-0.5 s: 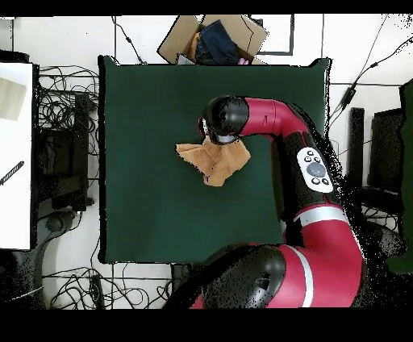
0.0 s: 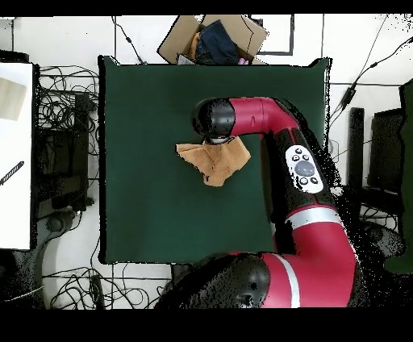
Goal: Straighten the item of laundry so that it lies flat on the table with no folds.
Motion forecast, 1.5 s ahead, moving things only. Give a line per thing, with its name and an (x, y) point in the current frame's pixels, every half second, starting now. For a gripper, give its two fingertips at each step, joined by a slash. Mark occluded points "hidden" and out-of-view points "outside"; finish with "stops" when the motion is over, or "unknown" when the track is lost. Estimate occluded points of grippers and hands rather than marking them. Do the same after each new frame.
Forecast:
gripper: (207, 124)/(219, 120) (204, 118)/(215, 114) (198, 116)/(210, 111) (193, 114)/(204, 108)

